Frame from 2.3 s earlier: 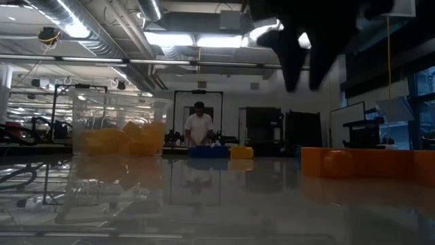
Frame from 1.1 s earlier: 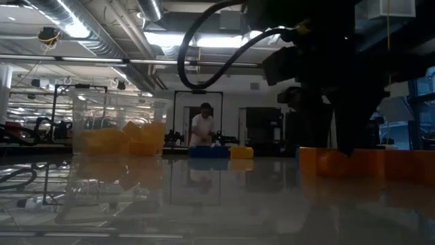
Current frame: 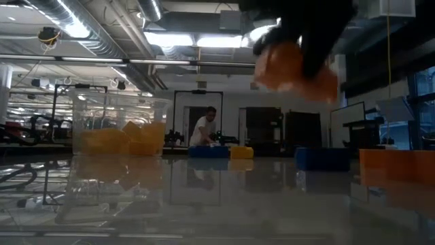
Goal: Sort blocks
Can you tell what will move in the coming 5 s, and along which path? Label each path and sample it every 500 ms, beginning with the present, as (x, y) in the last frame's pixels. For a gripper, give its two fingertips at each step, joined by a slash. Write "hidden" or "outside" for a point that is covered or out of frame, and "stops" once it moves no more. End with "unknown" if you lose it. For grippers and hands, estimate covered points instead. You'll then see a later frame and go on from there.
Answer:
robot's left gripper: outside outside outside outside outside outside (304, 23)/(304, 25) (325, 89)/(331, 99) (319, 125)/(323, 138) (311, 138)/(315, 152) (298, 141)/(303, 156)
robot's right gripper: (309, 85)/(289, 95) outside outside outside outside outside outside outside outside outside outside

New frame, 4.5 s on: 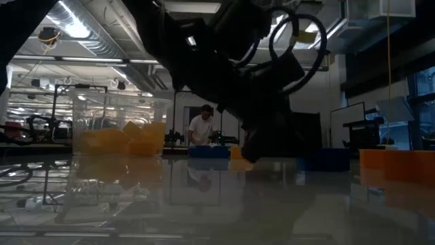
blue block: (323, 159) (315, 159) (317, 159) (318, 157) (306, 71) hidden hidden hidden hidden hidden hidden
robot's left gripper: (311, 138)/(315, 152) (298, 141)/(303, 156) (298, 150)/(301, 159) (299, 154)/(299, 155) (305, 89)/(305, 89) outside outside outside outside outside outside
robot's right gripper: outside outside outside outside outside outside outside outside outside/(367, 12) (348, 32)/(335, 44) (392, 64)/(371, 74)

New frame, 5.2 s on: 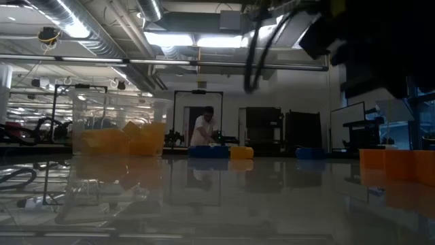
blue block: hidden hidden hidden hidden (375, 115) (196, 23) hidden hidden hidden hidden hidden
robot's right gripper: (433, 90)/(404, 97) outside outside outside (419, 125)/(400, 128) outside outside outside outside outside outside

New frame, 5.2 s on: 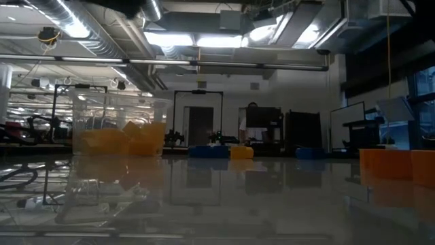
orange block: (428, 168) (428, 168) (428, 168) (428, 168) (428, 168) (426, 169) (421, 163) (392, 113) (368, 36) (408, 134) (432, 193)
robot's left gripper: outside (72, 7)/outside (79, 2)/outside (79, 2)/outside (79, 2)/outside (79, 2)/outside (79, 2)/outside (79, 2)/outside outside outside (118, 0)/outside
robot's right gripper: outside (288, 46)/(258, 79) outside/(425, 78) outside outside outside outside (434, 144)/(388, 141) outside/(361, 13) outside outside

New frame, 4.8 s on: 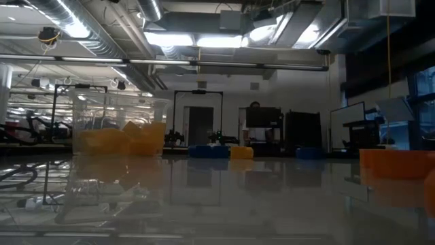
orange block: (432, 193) (432, 193) (432, 193) (432, 193) (432, 193) (432, 193) (432, 193) (431, 194) (429, 196) (419, 196) (407, 196)

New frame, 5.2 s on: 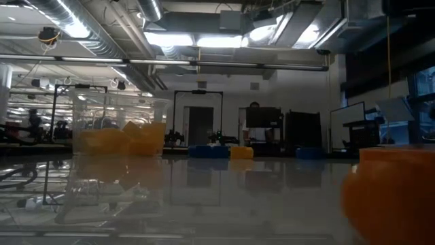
orange block: (402, 196) (391, 197) (381, 197) (375, 172) (355, 147) (308, 38) hidden hidden hidden hidden hidden
robot's left gripper: outside outside outside outside outside outside outside outside (309, 33)/(316, 23) (351, 79)/(361, 72) (356, 128)/(375, 124)
robot's right gripper: outside outside outside outside (390, 126)/(386, 134) outside outside outside stops

